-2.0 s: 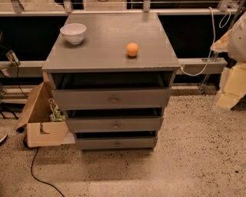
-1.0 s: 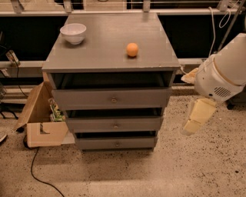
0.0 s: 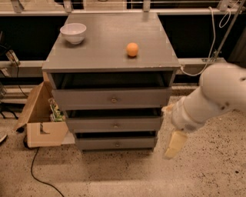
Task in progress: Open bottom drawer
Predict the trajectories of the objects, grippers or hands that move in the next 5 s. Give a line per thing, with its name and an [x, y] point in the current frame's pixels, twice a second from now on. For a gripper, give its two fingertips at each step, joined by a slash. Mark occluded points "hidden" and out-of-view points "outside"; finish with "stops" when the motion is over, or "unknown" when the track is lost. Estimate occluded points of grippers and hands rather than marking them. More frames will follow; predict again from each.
robot gripper: [162, 109]/[167, 157] [155, 115]/[159, 160] [148, 121]/[150, 162] [148, 126]/[150, 165] [147, 132]/[149, 167] [146, 136]/[148, 169] [146, 138]/[148, 171] [147, 139]/[150, 171] [145, 137]/[149, 167] [144, 136]/[148, 164] [141, 137]/[146, 164]

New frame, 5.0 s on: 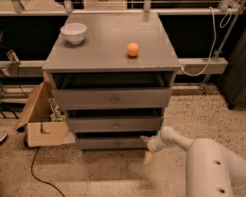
robot gripper: [141, 137]/[146, 164] [140, 135]/[144, 162] [138, 134]/[142, 160] [137, 133]/[141, 159] [137, 133]/[140, 159] [137, 134]/[138, 156] [137, 136]/[137, 148] [136, 139]/[137, 148] [136, 141]/[137, 149] [136, 141]/[137, 150] [136, 138]/[138, 157]

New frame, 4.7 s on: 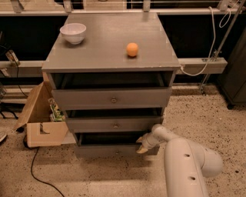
grey drawer with round knob: [116, 145] [116, 145] [116, 145] [116, 145] [116, 145] [116, 149] [116, 150] stops
robot gripper: [136, 142]/[137, 152] [136, 136]/[139, 159] [135, 136]/[139, 163] [134, 138]/[139, 165] [134, 141]/[136, 163] [134, 149]/[135, 161] [134, 152]/[135, 161] [135, 154]/[135, 163] [135, 154]/[135, 163] [135, 150]/[138, 168] [135, 146]/[140, 174]

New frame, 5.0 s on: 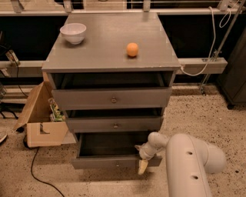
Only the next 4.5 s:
grey drawer with round knob: [116, 151] [116, 151] [116, 152] [116, 155] stops
robot gripper: [135, 146]/[140, 174] [135, 150]/[139, 176] [135, 155]/[137, 173] [137, 161]/[138, 173] [138, 164]/[139, 173] [138, 164]/[139, 173] [138, 164]/[139, 173] [138, 163]/[140, 175] [141, 159]/[143, 179] [143, 155]/[147, 183]

